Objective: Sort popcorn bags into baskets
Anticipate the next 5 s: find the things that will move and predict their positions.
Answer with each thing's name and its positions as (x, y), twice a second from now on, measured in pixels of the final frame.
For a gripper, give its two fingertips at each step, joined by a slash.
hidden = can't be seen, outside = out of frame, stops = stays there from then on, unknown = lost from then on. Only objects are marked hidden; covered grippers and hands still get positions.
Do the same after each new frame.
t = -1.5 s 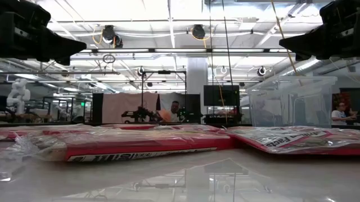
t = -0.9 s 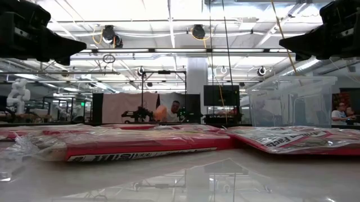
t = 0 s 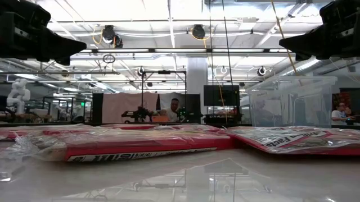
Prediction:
robot's left gripper: (86, 47)/(86, 47) (86, 47)/(86, 47) (86, 47)/(86, 47) (86, 47)/(86, 47) (86, 47)/(85, 47) (86, 47)/(86, 47) (86, 47)/(86, 47) (86, 47)/(86, 47) (86, 44)/(86, 44) (86, 44)/(86, 44) outside
robot's right gripper: (281, 50)/(281, 50) (281, 50)/(281, 50) (281, 50)/(281, 50) (281, 50)/(281, 50) (281, 50)/(281, 50) (281, 50)/(281, 50) (279, 10)/(279, 10) outside outside (220, 21)/(220, 21) (218, 47)/(218, 47)

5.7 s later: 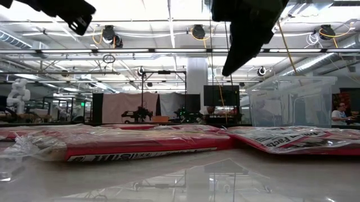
red popcorn bag: (250, 130) (250, 130) (250, 130) (250, 130) (251, 130) (245, 125) (223, 107) (202, 90) (199, 87) (195, 89) (199, 91)
robot's left gripper: (96, 13)/(96, 12) (121, 28)/(120, 27) (136, 35)/(136, 35) (138, 34)/(138, 33) (138, 32)/(138, 31) (140, 27)/(140, 27) (148, 45)/(147, 39) (176, 75)/(184, 66) (193, 87)/(208, 79) (189, 93)/(201, 88) (189, 93)/(189, 93)
robot's right gripper: (227, 74)/(227, 74) (237, 117)/(234, 114) (234, 119)/(230, 115) (230, 122)/(227, 119) (234, 131)/(232, 129) (221, 125)/(221, 125) (191, 81)/(191, 81) (193, 53)/(193, 53) (191, 48)/(191, 48) (192, 45)/(192, 45) (194, 49)/(194, 49)

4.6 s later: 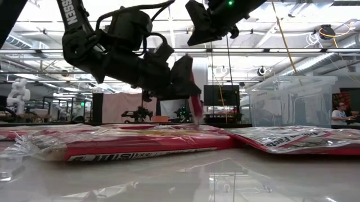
red popcorn bag: (194, 90) (200, 91) (206, 93) (214, 92) (227, 78) (240, 65) (260, 46) (270, 50) (278, 65) (286, 81) (293, 96)
robot's left gripper: (190, 95)/(200, 92) (187, 93)/(187, 93) (188, 97)/(189, 97) (189, 98)/(189, 98) (187, 96)/(189, 96) (176, 59)/(180, 58) (172, 70)/(175, 71) (168, 76)/(170, 76) (169, 74)/(170, 74) stops
robot's right gripper: (191, 44)/(191, 44) (195, 51)/(195, 51) (216, 40)/(218, 42) (215, 78)/(215, 77) (217, 78)/(217, 78) (244, 52)/(244, 52) (265, 28)/(264, 28) (269, 38)/(269, 38) (274, 54)/(274, 54) (282, 77)/(282, 77) (286, 87)/(286, 88)

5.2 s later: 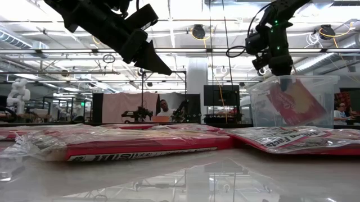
red popcorn bag: (296, 102) (292, 127) stops
red popcorn bag: (83, 131) (83, 131) (83, 131) (83, 131) (83, 131) (83, 131) (84, 131) (119, 117) (153, 103) (166, 95) (173, 88)
robot's left gripper: (169, 72)/(171, 73) (169, 72)/(171, 73) (165, 79)/(167, 79) (135, 104)/(139, 106) (99, 120)/(103, 122) (73, 125)/(73, 126) (77, 135)/(75, 137) (113, 113)/(113, 113) (142, 83)/(142, 83) (155, 69)/(155, 69) (163, 57)/(163, 57)
robot's right gripper: (285, 89)/(285, 89) (266, 78)/(267, 76) (243, 47)/(245, 50) (224, 59)/(222, 61) (210, 74)/(209, 75) (201, 78)/(200, 79) (198, 71)/(197, 72) (192, 64)/(196, 68) (192, 73)/(197, 78) (190, 70)/(194, 72) (191, 66)/(191, 71)

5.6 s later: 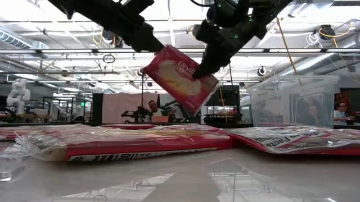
red popcorn bag: (182, 80) (204, 86) (214, 88) (209, 84) (202, 84) (184, 88) (176, 87) (183, 81) (187, 78) (186, 80) (184, 80)
robot's left gripper: (165, 48)/(167, 50) (164, 57)/(173, 55) (179, 69)/(187, 66) (185, 83)/(195, 83) (188, 85)/(189, 85) (163, 98)/(164, 98) (169, 76)/(169, 76) (172, 76)/(172, 76) (178, 79)/(178, 79) (184, 77)/(184, 77) (183, 77)/(183, 77)
robot's right gripper: (196, 75)/(196, 75) (223, 72)/(222, 72) (222, 72)/(222, 72) (216, 65)/(215, 65) (215, 68)/(215, 68) (207, 64)/(214, 68) (193, 58)/(201, 69) (188, 55)/(195, 67) (190, 59)/(197, 70) (192, 63)/(196, 69) (191, 63)/(197, 73)

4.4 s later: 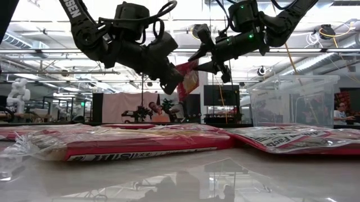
red popcorn bag: (186, 80) (184, 80) (186, 77) (190, 72) (219, 52) (255, 48) (282, 64) (292, 89) (291, 105) (291, 117) (291, 124)
robot's left gripper: (184, 77)/(184, 77) (182, 77)/(182, 78) (185, 77)/(185, 77) (178, 74)/(181, 82) (175, 75)/(183, 85) (176, 81)/(182, 86) (176, 80)/(181, 84) (175, 83)/(180, 87) (175, 84)/(179, 88) (173, 86)/(178, 90) (172, 91)/(176, 95)
robot's right gripper: (191, 61)/(196, 68) (191, 63)/(196, 71) (192, 63)/(196, 70) (195, 61)/(195, 61) (223, 43)/(224, 43) (252, 35)/(252, 35) (277, 54)/(277, 54) (283, 82)/(284, 81) (281, 86)/(285, 84) (275, 87)/(281, 85) (239, 60)/(244, 62)

